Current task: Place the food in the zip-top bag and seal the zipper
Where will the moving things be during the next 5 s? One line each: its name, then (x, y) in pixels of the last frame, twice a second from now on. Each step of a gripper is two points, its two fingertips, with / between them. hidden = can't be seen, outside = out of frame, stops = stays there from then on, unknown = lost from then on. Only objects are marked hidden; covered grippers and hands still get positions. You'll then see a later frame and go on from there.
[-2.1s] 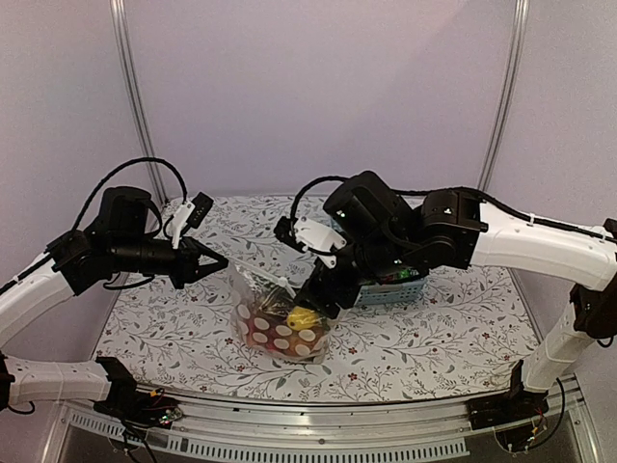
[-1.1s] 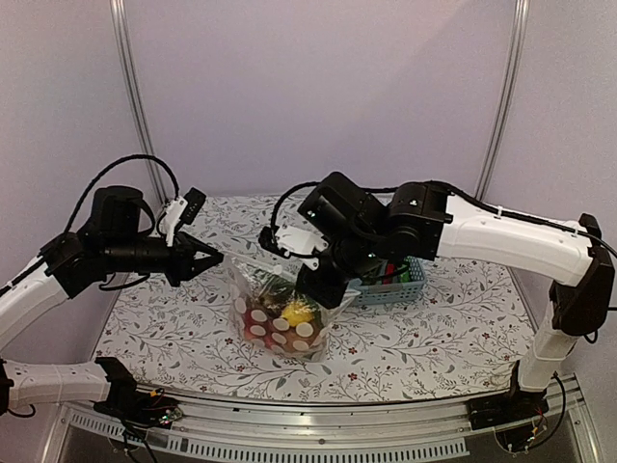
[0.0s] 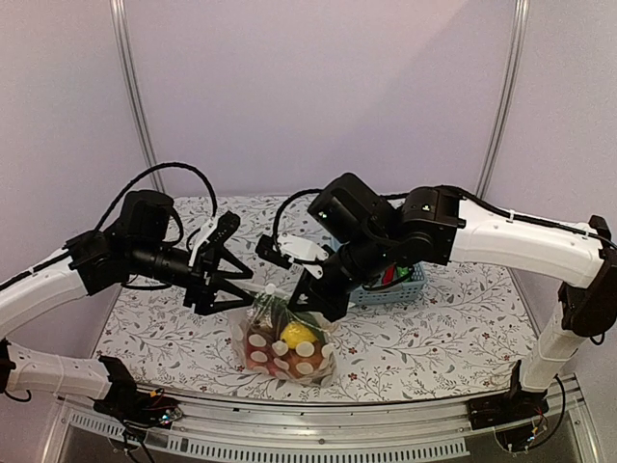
robot's left gripper: (252, 276)/(253, 301) (259, 291)/(259, 305) (260, 302)/(260, 302) (258, 303)/(258, 303) (257, 302)/(257, 302) (256, 302)/(256, 302) (256, 301)/(256, 301) (255, 300)/(255, 300) (255, 298)/(255, 298) (253, 296)/(253, 296) (251, 293)/(251, 293)
robot's right gripper: (290, 308)/(290, 308) (291, 311)/(291, 311) (292, 313)/(294, 308) (290, 303)/(305, 275) (270, 291)/(281, 276) (265, 302)/(271, 294) (265, 300)/(266, 299) (266, 299)/(267, 298) (269, 299)/(269, 297) (272, 297)/(273, 296) (276, 297)/(277, 296)

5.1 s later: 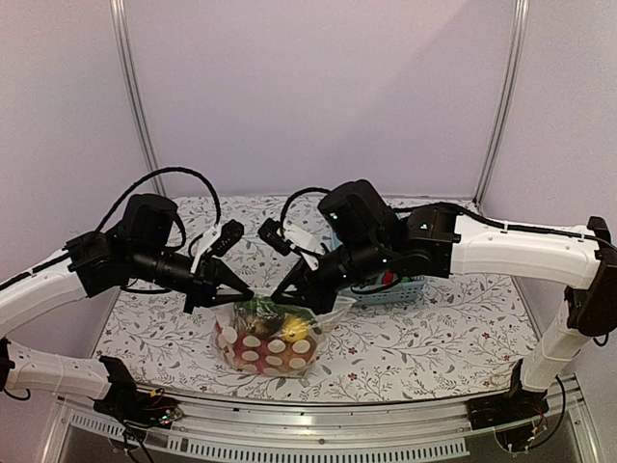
clear polka-dot zip-top bag of produce: (271, 333) (270, 331) (272, 333) (277, 340) (283, 347) (283, 346) (283, 344) (279, 341) (279, 340) (277, 338) (276, 335)
robot's left gripper: (251, 293)/(251, 293) (250, 290)/(250, 290) (251, 292)/(252, 294) (263, 293)/(263, 313) (266, 302)/(267, 309) (265, 302)/(265, 309) (263, 305)/(263, 305) (261, 302)/(261, 302) (260, 302)/(260, 302) (259, 298)/(259, 298) (256, 291)/(256, 291)
robot's right gripper: (276, 297)/(277, 296) (277, 298)/(278, 296) (279, 300)/(280, 298) (282, 313)/(283, 311) (282, 314)/(283, 312) (283, 314)/(284, 313) (282, 320)/(292, 305) (281, 306)/(292, 289) (278, 304)/(283, 296) (279, 300)/(280, 298) (280, 297)/(281, 295)

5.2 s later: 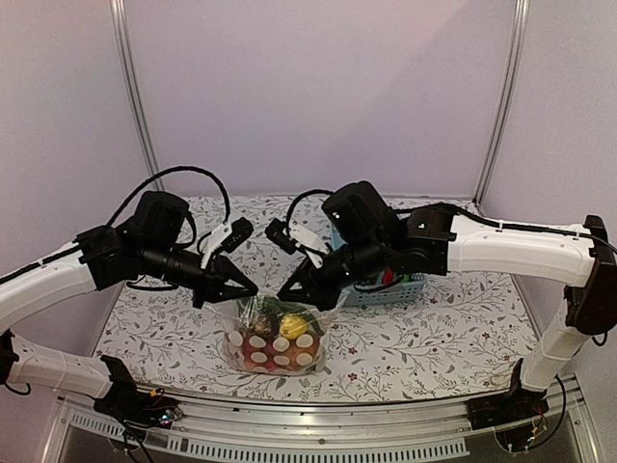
clear polka-dot zip-top bag of produce: (276, 334) (273, 331) (270, 327) (268, 324) (266, 321) (265, 319) (263, 316) (262, 314) (262, 313) (262, 313) (261, 307)
robot's left gripper: (255, 289)/(255, 289) (253, 285)/(253, 285) (250, 281)/(250, 281) (248, 278)/(248, 278) (246, 275)/(246, 275) (244, 273)/(244, 273) (241, 269)/(241, 269) stops
robot's right gripper: (282, 296)/(283, 295) (285, 294)/(286, 292) (289, 291)/(290, 290) (295, 291)/(296, 289) (302, 288)/(303, 286) (306, 286)/(307, 284) (313, 283)/(314, 282) (318, 281)/(319, 280) (320, 281)/(321, 280) (320, 282)/(322, 280) (320, 280)/(343, 257)

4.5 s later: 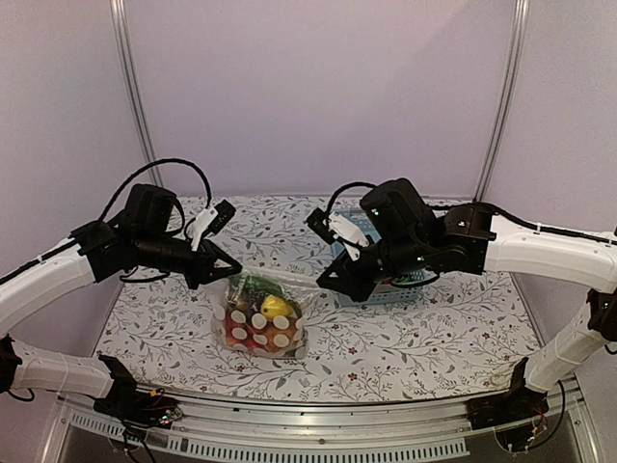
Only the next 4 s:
clear polka-dot zip-top bag of produce: (262, 313) (261, 307) (258, 291) (247, 264) stops
robot's left gripper: (239, 267)/(239, 267) (238, 267)/(238, 267) (238, 250)/(238, 250) (235, 231)/(235, 231) (207, 215)/(232, 217) (149, 215)/(175, 205) (117, 234)/(145, 218) (130, 240)/(160, 232) (127, 238)/(158, 229)
robot's right gripper: (320, 282)/(323, 279) (322, 276)/(346, 254) (363, 252)/(396, 244) (383, 246)/(417, 244) (383, 245)/(418, 243) (420, 224)/(454, 231) (473, 230)/(502, 244) (483, 239)/(514, 248) (483, 234)/(514, 243)

